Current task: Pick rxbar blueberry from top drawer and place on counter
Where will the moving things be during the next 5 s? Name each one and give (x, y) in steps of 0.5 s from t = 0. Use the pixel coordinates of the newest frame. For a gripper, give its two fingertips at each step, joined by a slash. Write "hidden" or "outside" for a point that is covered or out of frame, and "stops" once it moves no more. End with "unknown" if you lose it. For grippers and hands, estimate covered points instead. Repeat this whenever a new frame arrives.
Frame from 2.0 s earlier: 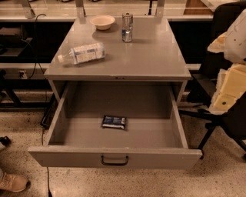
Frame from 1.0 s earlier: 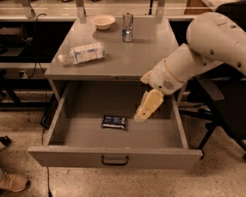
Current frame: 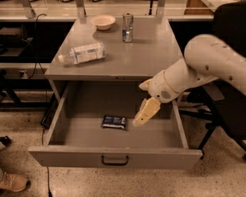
robot gripper with yellow fingers: (136, 124)/(141, 86) (129, 128)/(136, 92) (120, 131)/(129, 96) (111, 133)/(119, 99) (104, 135)/(111, 101) (100, 137)/(107, 103) (101, 136)/(108, 104) (104, 133)/(112, 104) (108, 130)/(116, 104) (110, 128)/(117, 107) (111, 124)/(115, 113)

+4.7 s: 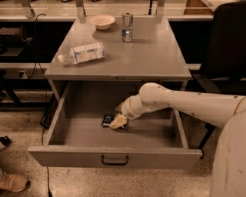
dark blue rxbar blueberry: (115, 122) (116, 119) (119, 114) (129, 109) (139, 105) (144, 91) (150, 77) (151, 65) (149, 57) (144, 50) (137, 45)
robot gripper with yellow fingers: (111, 127)/(116, 109) (112, 122)/(115, 112) (115, 117)/(118, 107) (126, 114)/(128, 103) (136, 110)/(140, 99) (141, 96)/(145, 85) (145, 82)/(150, 70) (148, 70)/(152, 57) (146, 62)/(150, 50) (141, 55)/(145, 43) (135, 50)/(139, 38)

